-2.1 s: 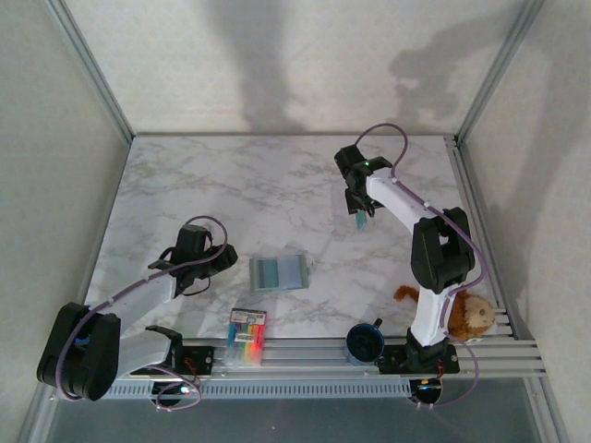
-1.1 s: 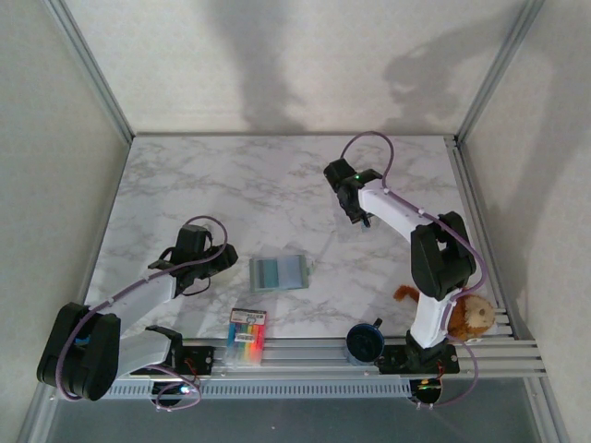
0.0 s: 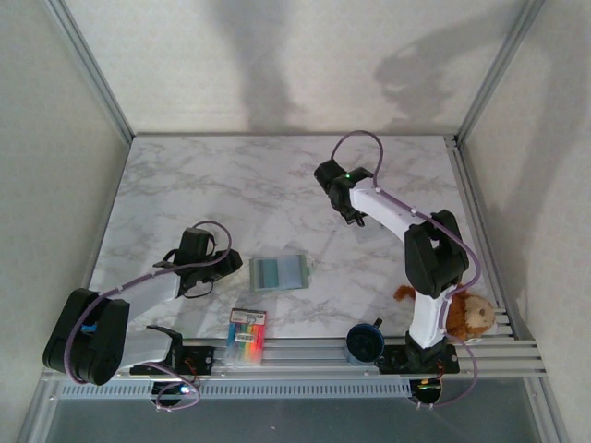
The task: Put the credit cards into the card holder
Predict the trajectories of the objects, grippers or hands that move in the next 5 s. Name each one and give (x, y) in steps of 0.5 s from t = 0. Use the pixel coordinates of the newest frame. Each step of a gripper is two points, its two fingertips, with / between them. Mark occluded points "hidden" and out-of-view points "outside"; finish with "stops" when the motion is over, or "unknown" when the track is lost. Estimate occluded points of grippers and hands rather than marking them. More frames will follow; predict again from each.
teal credit card: hidden hidden (301, 252) (291, 268) (290, 274) (294, 275) (292, 273) (289, 270) (287, 271) (283, 272) (276, 272)
clear stand with red card: (359, 206) (363, 204) (370, 198) stops
robot's left gripper: (228, 266)/(239, 261) (235, 267)/(245, 262) (246, 272)/(253, 267) (255, 279)/(259, 277) stops
robot's right gripper: (369, 208)/(369, 208) (361, 201)/(361, 201) (312, 245)/(312, 245) (297, 268)/(297, 268) (299, 273)/(299, 273) (302, 274)/(302, 274) (301, 271)/(301, 271) (297, 270)/(297, 270) (295, 270)/(295, 270) (289, 272)/(290, 272) (283, 274)/(284, 275)

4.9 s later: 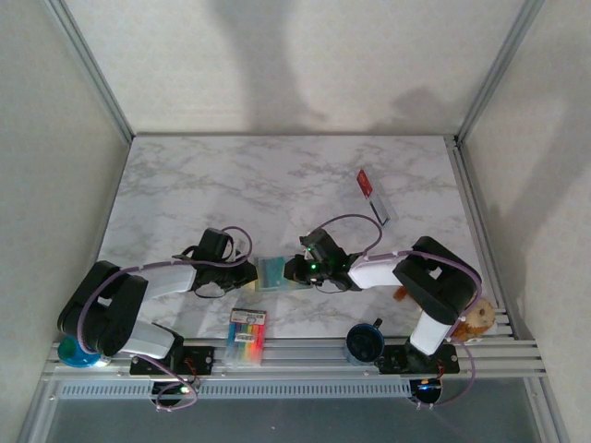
robot's right gripper: (284, 274)/(285, 274) (275, 275)/(279, 276) (282, 280)/(287, 280) (278, 282)/(279, 282) (291, 282)/(300, 280) (287, 279)/(299, 277) (293, 280)/(293, 280) (304, 279)/(304, 279) (284, 282)/(297, 282) (286, 285)/(289, 286) (294, 286)/(301, 287)

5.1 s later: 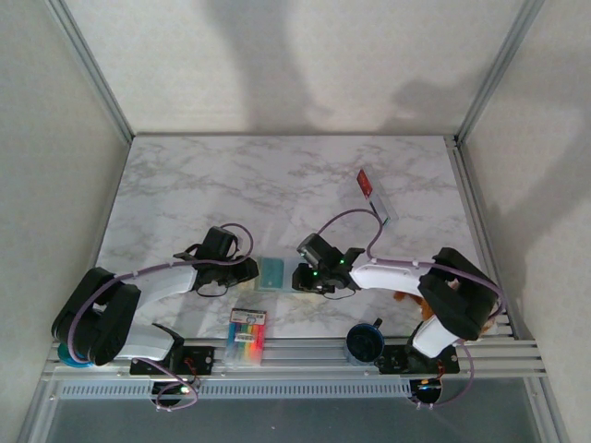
teal credit card: (272, 273) (272, 273) (269, 273) (267, 272) (271, 274) (288, 278) hidden (284, 277) (289, 277) (297, 276) (304, 276)
green card holder: (284, 275) (284, 275) (281, 274) (278, 274) (280, 275) (288, 278) (290, 277) (289, 277) (292, 277) (300, 277) (307, 277)
robot's left gripper: (248, 275)/(256, 272) (247, 273)/(259, 268) (248, 273)/(260, 268) (253, 259)/(261, 256) (264, 268)/(273, 264) (279, 272)/(289, 268) (284, 274)/(293, 270) (276, 271)/(288, 267) (264, 275)/(273, 274) (278, 277)/(287, 275) (293, 274)/(304, 273)
robot's right gripper: (296, 284)/(304, 286) (310, 269)/(326, 268) (308, 270)/(308, 270) (285, 276)/(285, 276) (293, 280)/(293, 280) (304, 276)/(305, 276) (308, 273)/(314, 274) (312, 273)/(312, 273) (310, 271)/(310, 271) (311, 271)/(311, 271) (319, 272)/(319, 272)

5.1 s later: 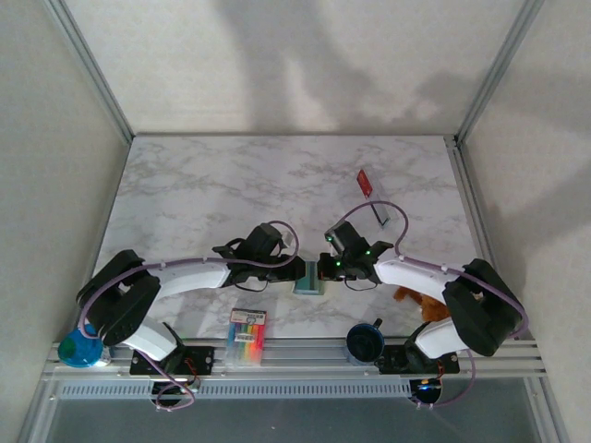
robot's left gripper: (293, 272)/(304, 271) (292, 267)/(295, 267) (299, 269)/(302, 269) (298, 268)/(307, 267) (265, 256)/(274, 254) (274, 273)/(281, 271) (283, 277)/(290, 276) stops
robot's right gripper: (320, 272)/(320, 272) (325, 271)/(327, 272) (326, 272)/(326, 272) (317, 269)/(317, 269) (311, 270)/(311, 270) (308, 270)/(308, 270) (307, 268)/(307, 268) (313, 267)/(313, 267) (304, 267)/(304, 267) (301, 267)/(301, 267) (300, 268)/(300, 268)

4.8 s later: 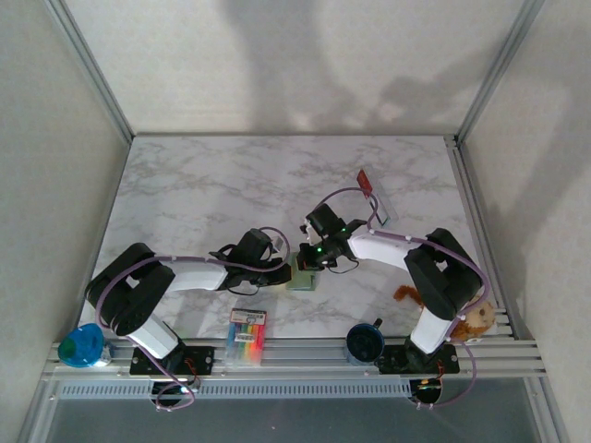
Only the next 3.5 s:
clear stand with red card: (371, 197) (371, 197) (371, 197) (371, 197) (371, 197) (365, 189) (362, 182) (362, 181)
robot's left gripper: (287, 276)/(290, 275) (287, 276)/(290, 275) (266, 242)/(272, 240) (194, 214)/(226, 204) (178, 228)/(206, 213) (165, 225)/(198, 217) (153, 224)/(187, 218) (155, 214)/(188, 208)
robot's right gripper: (300, 268)/(300, 268) (299, 268)/(299, 268) (291, 244)/(306, 244) (354, 214)/(387, 217) (371, 233)/(393, 247) (365, 210)/(386, 220) (370, 196)/(396, 200) (381, 224)/(410, 224)

